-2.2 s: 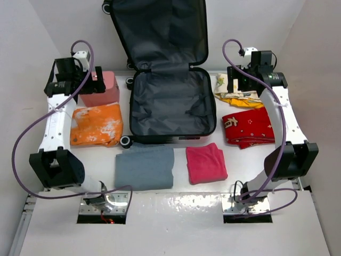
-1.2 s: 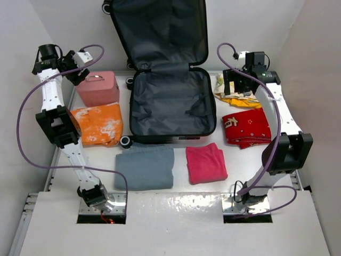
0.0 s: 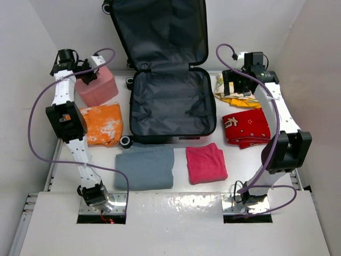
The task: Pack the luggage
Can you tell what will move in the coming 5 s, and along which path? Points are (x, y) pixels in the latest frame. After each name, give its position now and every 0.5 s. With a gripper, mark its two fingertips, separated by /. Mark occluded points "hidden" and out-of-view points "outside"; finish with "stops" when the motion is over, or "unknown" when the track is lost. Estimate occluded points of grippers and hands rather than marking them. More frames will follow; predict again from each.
pink vanity case: (96, 86) (104, 68) (140, 54) (168, 72) (189, 84) (175, 88) (178, 88) (185, 88) (193, 87) (192, 87) (185, 86)
open suitcase with dark lining: (167, 72) (167, 72) (167, 72) (167, 72) (167, 72) (167, 72) (167, 72) (171, 71) (177, 71) (181, 71) (181, 71)
robot's left gripper: (96, 76)/(96, 77) (88, 48)/(89, 48) (129, 48)/(129, 48) (170, 60)/(170, 59) (189, 80)/(189, 80) (159, 86)/(159, 85) (155, 87)/(164, 84) (167, 88)/(170, 88) (177, 88)/(181, 88) (176, 89)/(181, 89) (167, 92)/(173, 92)
robot's right gripper: (226, 91)/(244, 88) (226, 91)/(244, 88) (224, 91)/(242, 89) (226, 94)/(243, 94) (227, 97)/(243, 99) (225, 95)/(240, 98) (203, 88)/(216, 91) (214, 92)/(224, 96) (217, 90)/(226, 93) (210, 89)/(214, 90) (200, 83)/(204, 83)

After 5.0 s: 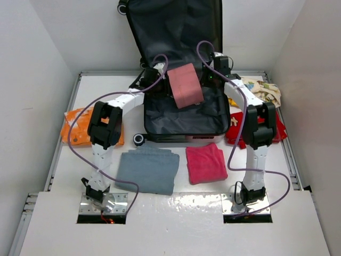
pink vanity case: (185, 86) (179, 88) (173, 88) (168, 88) (165, 89) stops
robot's left gripper: (167, 92)/(173, 92) (158, 85)/(164, 85) (155, 85)/(161, 85) (141, 81)/(153, 80) (126, 61)/(140, 60) (113, 63)/(127, 62) (101, 78)/(114, 75) (101, 81)/(113, 79) (100, 78)/(112, 76) stops
robot's right gripper: (200, 83)/(204, 83) (193, 89)/(196, 89) (189, 88)/(193, 88) (182, 89)/(186, 89) (192, 82)/(200, 83) (248, 59)/(260, 60) (226, 81)/(238, 82) (224, 88)/(236, 90) (232, 94)/(233, 94) (250, 96)/(250, 96) (227, 97)/(237, 98)

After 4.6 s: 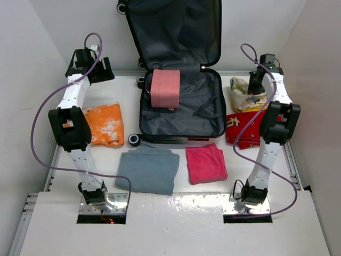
pink vanity case: (165, 89) (165, 89) (161, 90) (160, 90) (160, 90) (160, 90) (160, 90) (158, 88) (157, 86) stops
open suitcase with dark lining: (178, 73) (177, 73) (175, 73) (174, 74) (174, 74) (174, 74) (174, 74) (172, 72) (170, 71) stops
cream and yellow printed garment: (254, 95) (253, 97) (251, 98) (253, 97) (257, 97) (237, 104) (205, 114) (185, 115) (177, 114) (174, 114) (173, 114)
red patterned garment: (255, 128) (256, 129) (256, 129) (256, 129) (257, 130) (259, 132) stops
robot's left gripper: (100, 79)/(113, 76) (100, 79)/(113, 76) (100, 79)/(113, 76) (100, 79)/(113, 77) (100, 81)/(113, 78) (99, 86)/(112, 84) (101, 96)/(113, 93) (103, 104)/(114, 100) (101, 103)/(113, 99) (96, 102)/(109, 99) (100, 114)/(113, 113)
robot's right gripper: (249, 94)/(251, 94) (226, 98)/(237, 98) (222, 102)/(237, 102) (222, 103)/(226, 102) (230, 103)/(230, 103) (221, 102)/(221, 102) (179, 120)/(179, 120) (155, 121)/(155, 121) (145, 114)/(152, 118) (170, 91)/(171, 91) (195, 114)/(196, 114)

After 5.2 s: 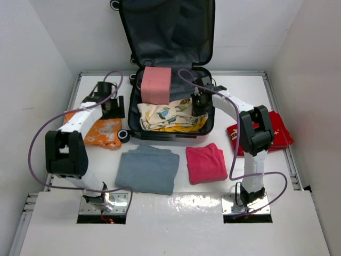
pink vanity case: (156, 85) (156, 85) (156, 85) (156, 85) (156, 85) (156, 85) (156, 85) (157, 86) (162, 87) (165, 87) (167, 87)
cream and yellow printed garment: (173, 115) (174, 115) (174, 115) (174, 115) (174, 115) (174, 115) (174, 115) (175, 115) (184, 115) stops
orange tie-dye garment: (93, 125) (92, 126) (91, 125) (91, 125) (90, 125) (89, 123) (100, 104) (128, 107) (141, 113) (147, 113) (166, 112)
robot's left gripper: (108, 117)/(122, 116) (108, 130)/(121, 128) (110, 127)/(110, 127) (111, 120)/(125, 118) (110, 122)/(123, 120) (109, 121)/(109, 121) (110, 93)/(110, 93) (142, 99)/(143, 99) (165, 107)/(165, 107) (169, 104)/(170, 104) (192, 107)/(193, 107)
robot's right gripper: (194, 115)/(194, 115) (200, 104)/(202, 104) (204, 102)/(207, 103) (202, 102)/(205, 102) (203, 102)/(205, 103) (203, 102)/(206, 102) (203, 105)/(206, 105) (227, 94)/(229, 95) (225, 108)/(227, 109) (223, 107)/(225, 108) (222, 107)/(223, 108)

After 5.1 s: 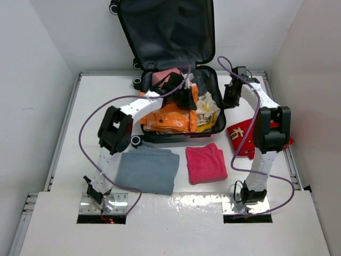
pink vanity case: (167, 86) (166, 85) (165, 84) (165, 84) (165, 85) (166, 85) (170, 85) (180, 84) stops
open suitcase with dark lining: (174, 71) (171, 71) (167, 71) (166, 72) (164, 72) (164, 73) (165, 72) (167, 72) stops
cream and yellow printed garment: (185, 115) (180, 115) (175, 115) (173, 115) (171, 116) (170, 116) (171, 116) (176, 115) stops
orange tie-dye garment: (169, 112) (167, 113) (166, 113) (163, 114) (161, 114) (160, 115) (162, 116) (166, 116) (167, 115) (168, 115) (170, 116)
robot's left gripper: (197, 108)/(197, 108) (201, 110)/(201, 109) (193, 112)/(202, 113) (166, 75)/(174, 79) (154, 81)/(159, 81) (142, 83)/(145, 83) (160, 103)/(160, 103) (185, 97)/(186, 96) (185, 84)/(190, 83) (144, 54)/(150, 55) (154, 107)/(157, 108)
robot's right gripper: (222, 107)/(223, 108) (219, 107)/(221, 108) (213, 108)/(216, 108) (188, 88)/(190, 89) (170, 109)/(170, 109) (172, 121)/(172, 121) (174, 122)/(174, 122) (179, 125)/(179, 125) (181, 124)/(181, 124) (176, 109)/(176, 109) (181, 109)/(181, 109)

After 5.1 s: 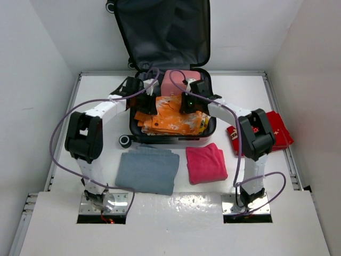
red patterned garment: (259, 134) (259, 134) (259, 134) (260, 135) (259, 133) (244, 120) (206, 105) (187, 108) (179, 110) stops
robot's left gripper: (153, 111)/(157, 112) (145, 99)/(156, 102) (126, 83)/(142, 85) (121, 84)/(138, 86) (118, 79)/(134, 80) (117, 81)/(133, 80) (115, 82)/(131, 80) (111, 90)/(127, 87) (111, 90)/(127, 87) (129, 80)/(137, 82) (159, 107)/(164, 111)
robot's right gripper: (182, 110)/(183, 110) (219, 107)/(228, 107) (229, 142)/(245, 140) (235, 144)/(252, 142) (244, 144)/(245, 144) (235, 111)/(237, 111) (190, 104)/(191, 105) (164, 111)/(165, 111) (153, 107)/(159, 112) (179, 91)/(181, 92) (187, 116)/(191, 115)

